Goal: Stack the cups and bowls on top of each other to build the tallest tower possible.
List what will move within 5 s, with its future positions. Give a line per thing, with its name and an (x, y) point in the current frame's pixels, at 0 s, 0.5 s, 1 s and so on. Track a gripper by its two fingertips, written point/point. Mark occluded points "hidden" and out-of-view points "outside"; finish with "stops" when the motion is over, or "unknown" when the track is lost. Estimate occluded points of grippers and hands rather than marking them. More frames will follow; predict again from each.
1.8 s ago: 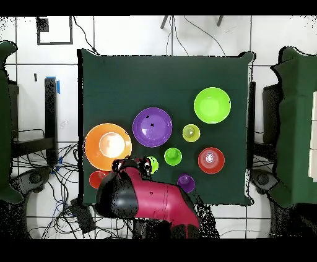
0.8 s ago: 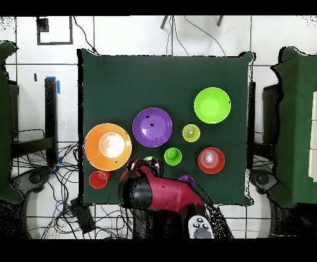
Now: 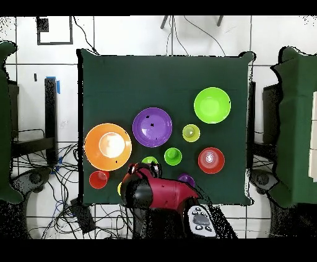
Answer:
gripper: (142, 162)/(151, 162) (141, 165)/(150, 165) (141, 167)/(151, 166) (141, 167)/(150, 166) (140, 167)/(149, 166) (138, 170)/(148, 169) (139, 170)/(148, 169) (144, 168)/(154, 168) (146, 165)/(156, 165) (142, 167)/(152, 167) (135, 169)/(145, 169)

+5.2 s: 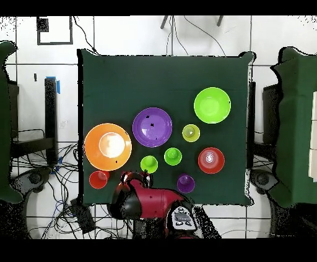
gripper: (135, 170)/(144, 170) (138, 174)/(148, 175) (140, 176)/(150, 177) (141, 176)/(150, 177) (140, 176)/(149, 177) (140, 177)/(149, 178) (140, 176)/(149, 177) (140, 171)/(149, 172) (140, 166)/(149, 166) stops

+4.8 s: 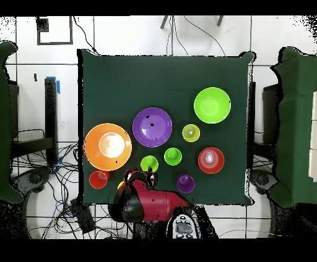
light green cup: (149, 164) (149, 164) (149, 164) (149, 164) (149, 164) (149, 164) (149, 164) (151, 166) (155, 168) (155, 164) (149, 159)
gripper: (139, 167)/(149, 168) (139, 166)/(148, 167) (139, 166)/(148, 166) (139, 164)/(149, 164) (140, 161)/(150, 162) (141, 163)/(150, 164) (139, 166)/(148, 167) (140, 168)/(147, 169) (147, 168)/(147, 168) (147, 164)/(147, 164) (144, 156)/(144, 156)

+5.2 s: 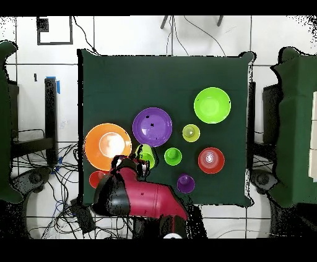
light green cup: (146, 157) (128, 159) (118, 158) (120, 153) (122, 151) (119, 152) (112, 156) (112, 155) (112, 158) (110, 161) (112, 161)
gripper: (136, 153)/(136, 153) (119, 155)/(119, 155) (108, 154)/(108, 154) (111, 148)/(111, 148) (113, 145)/(113, 145) (110, 147)/(110, 147) (104, 150)/(104, 150) (105, 149)/(105, 149) (105, 153)/(105, 153) (103, 157)/(103, 157) (106, 157)/(106, 157)

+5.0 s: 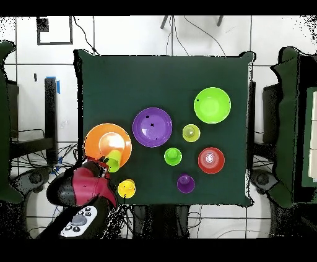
light green cup: (112, 161) (116, 158) (117, 158) (117, 158) (118, 155) (119, 152) (117, 148) stops
gripper: (106, 157)/(106, 157) (110, 153)/(110, 153) (110, 153)/(110, 153) (111, 153)/(111, 153) (111, 151)/(111, 151) (110, 148)/(112, 149) (107, 146)/(115, 150) (107, 146)/(115, 150) (106, 144)/(114, 148) (100, 139)/(109, 143) (97, 137)/(107, 141)

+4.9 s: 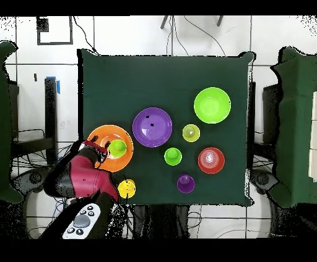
gripper: (98, 137)/(107, 141) (94, 141)/(103, 145) (91, 148)/(101, 153) (98, 152)/(108, 158) (94, 161)/(104, 166) (95, 163)/(105, 168) (97, 167)/(106, 172) (95, 171)/(104, 175) (93, 175)/(102, 180) (94, 178)/(102, 183) (96, 181)/(104, 186)

